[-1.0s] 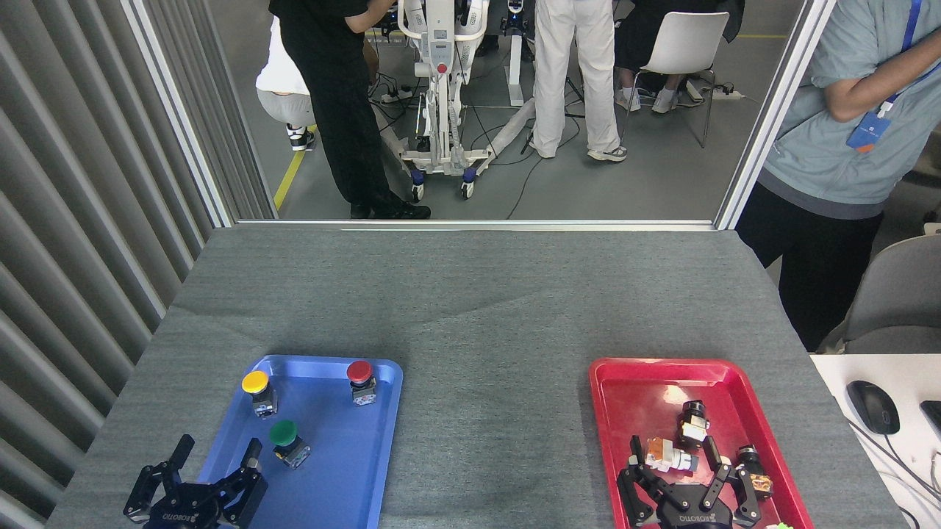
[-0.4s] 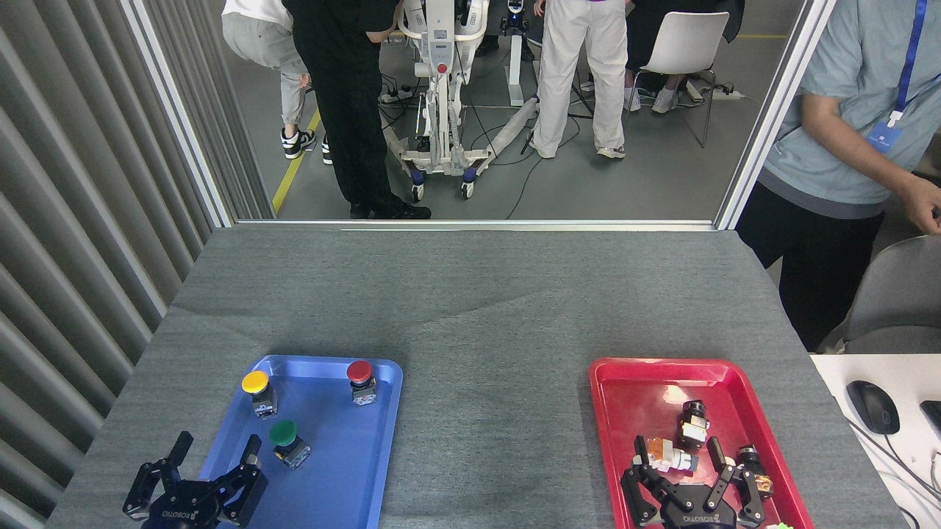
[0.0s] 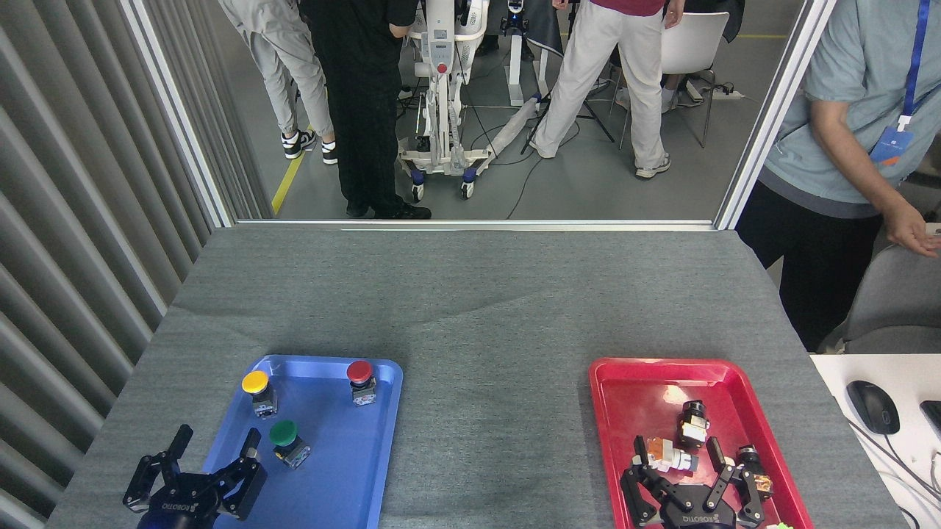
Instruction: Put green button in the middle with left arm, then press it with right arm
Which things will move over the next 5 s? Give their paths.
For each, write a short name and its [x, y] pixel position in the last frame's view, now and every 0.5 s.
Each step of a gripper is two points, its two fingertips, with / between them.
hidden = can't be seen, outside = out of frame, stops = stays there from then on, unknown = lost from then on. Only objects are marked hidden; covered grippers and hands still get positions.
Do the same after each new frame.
green push button: [288, 444] [288, 444] [288, 444] [288, 444] [288, 444] [288, 444] [288, 444] [288, 444] [289, 444] [320, 423] [426, 411]
robot's left gripper: [188, 421]/[251, 424] [187, 412]/[250, 415] [187, 424]/[250, 426] [188, 428]/[252, 430] [182, 433]/[246, 438] [226, 440]/[282, 456] [255, 433]/[305, 455] [268, 424]/[312, 444] [280, 430]/[309, 444] [322, 429]/[322, 429] [444, 396]/[444, 396]
robot's right gripper: [707, 437]/[640, 438] [708, 438]/[640, 438] [709, 437]/[641, 437] [711, 438]/[644, 437] [712, 439]/[645, 438] [698, 436]/[631, 437] [694, 433]/[627, 435] [699, 411]/[631, 414] stops

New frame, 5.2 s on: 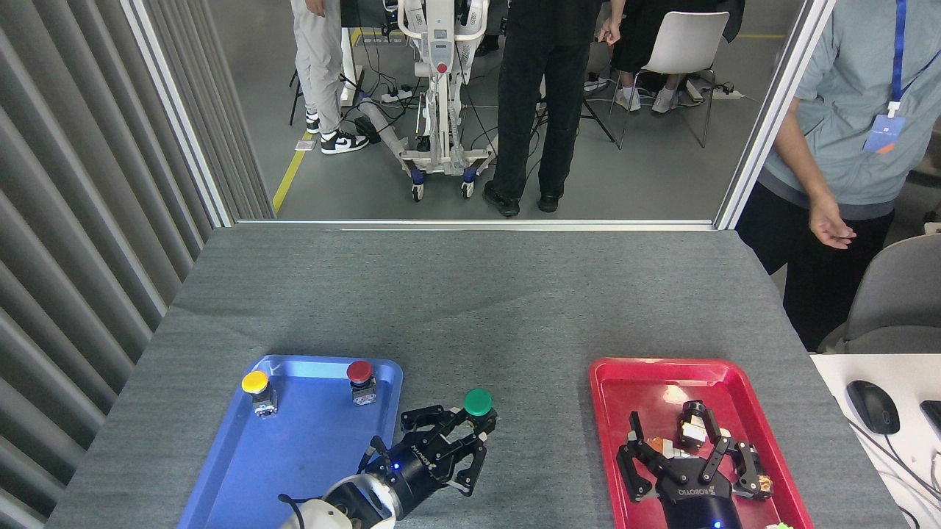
green push button: [479, 410] [511, 440] [504, 442] stops
robot's left gripper: [487, 407]/[487, 407] [520, 439]/[521, 439] [497, 431]/[517, 446] [480, 421]/[526, 456] [377, 388]/[435, 410] [228, 422]/[293, 423] [217, 433]/[281, 433] stops
robot's right gripper: [703, 410]/[635, 413] [703, 409]/[635, 413] [701, 409]/[634, 413] [702, 410]/[634, 413] [702, 410]/[634, 413] [702, 414]/[635, 417] [655, 413]/[616, 416] [555, 407]/[546, 408] [512, 414]/[506, 415] [507, 429]/[501, 430] [511, 421]/[502, 423]

